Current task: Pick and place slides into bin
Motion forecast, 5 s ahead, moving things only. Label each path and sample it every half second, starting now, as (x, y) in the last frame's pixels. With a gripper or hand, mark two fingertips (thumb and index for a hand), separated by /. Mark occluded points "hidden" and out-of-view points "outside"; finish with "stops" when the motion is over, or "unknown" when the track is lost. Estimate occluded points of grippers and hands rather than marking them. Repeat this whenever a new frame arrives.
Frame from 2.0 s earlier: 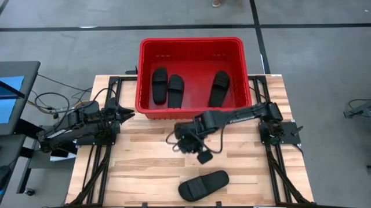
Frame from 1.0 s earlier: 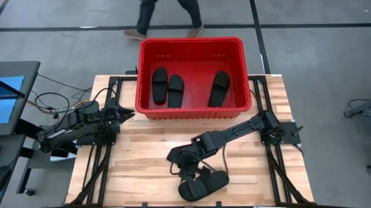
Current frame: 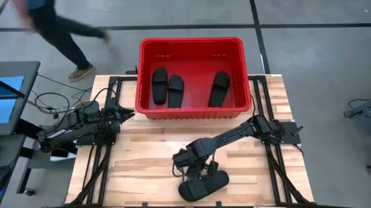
robot's right gripper: (196, 169)/(196, 169) (208, 164)/(207, 163) (197, 148)/(196, 148) (216, 155)/(216, 155) (224, 174)/(224, 174) (213, 182)/(212, 182) (209, 185)/(209, 185) (206, 185)/(205, 183) (204, 178)/(202, 176) stops

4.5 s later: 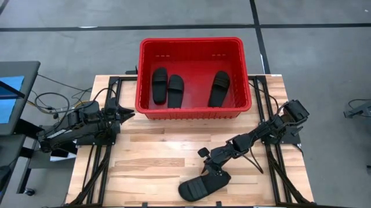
robot's right gripper: (204, 177)/(202, 175) (203, 178)/(201, 175) (206, 178)/(203, 176) (204, 176)/(202, 174) (203, 178)/(201, 175) (203, 178)/(201, 176) (200, 175)/(198, 172) (203, 178)/(201, 176) (202, 184)/(199, 181) (200, 187)/(198, 184) (197, 183)/(196, 183)

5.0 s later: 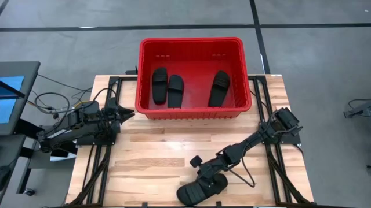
black slide sandal: (202, 190) (189, 164) (179, 132) (182, 87) (192, 79) (200, 74) (200, 81) (202, 80) stops
robot's right gripper: (197, 183)/(196, 183) (191, 163)/(191, 163) (178, 117)/(178, 117) (189, 72)/(189, 72) (201, 67)/(201, 67) (209, 66)/(209, 66) (207, 77)/(207, 77) (210, 77)/(210, 77) (211, 76)/(211, 76) (209, 77)/(211, 76) (208, 76)/(210, 76)

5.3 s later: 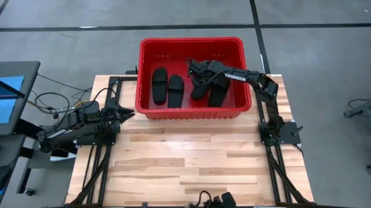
robot's right gripper: (207, 77)/(209, 77) (206, 78)/(207, 78) (204, 80)/(205, 79) (204, 78)/(206, 77) (199, 71)/(199, 71) (193, 62)/(193, 62) (188, 62)/(188, 62) (187, 58)/(187, 58) (194, 45)/(194, 45) (193, 60)/(193, 60) (190, 75)/(190, 75)

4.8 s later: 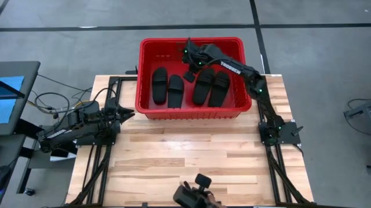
hand on the right: (204, 203)/(209, 195) (203, 203)/(207, 195) (209, 206)/(214, 200) (211, 207)/(216, 201) (211, 206)/(216, 199) (213, 206)/(219, 198) (205, 203)/(210, 194) (205, 200)/(209, 190) (204, 202)/(209, 193) (205, 205)/(209, 197) (203, 205)/(208, 196)
robot's right gripper: (191, 69)/(191, 69) (191, 82)/(191, 82) (203, 86)/(203, 86) (206, 85)/(206, 85) (208, 82)/(208, 82) (208, 78)/(208, 78) (195, 75)/(195, 75) (192, 75)/(192, 75) (193, 82)/(193, 82) (198, 89)/(198, 89) (194, 84)/(194, 84)

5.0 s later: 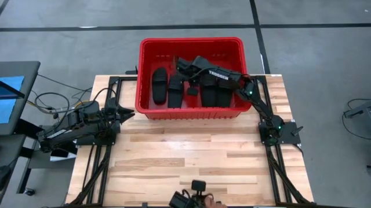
hand on the right: (203, 205)/(208, 196) (217, 192)/(223, 181) (219, 190)/(224, 180) (217, 193)/(222, 183) (216, 196)/(221, 187) (203, 200)/(207, 191) (189, 205)/(194, 198) outside outside outside outside
robot's left gripper: (135, 111)/(135, 114) (135, 111)/(135, 114) (135, 111)/(135, 114) (135, 111)/(135, 114) (135, 111)/(135, 114) (135, 111)/(135, 114) (135, 111)/(135, 114) (135, 111)/(135, 114) (135, 111)/(135, 114) (127, 93)/(127, 95) (136, 72)/(138, 74)
robot's right gripper: (194, 84)/(194, 84) (207, 67)/(207, 67) (208, 69)/(208, 69) (208, 77)/(208, 77) (208, 80)/(208, 80) (193, 74)/(193, 74) (176, 78)/(176, 78) (177, 67)/(177, 67) (196, 67)/(196, 67) (202, 71)/(202, 71) (215, 53)/(215, 53)

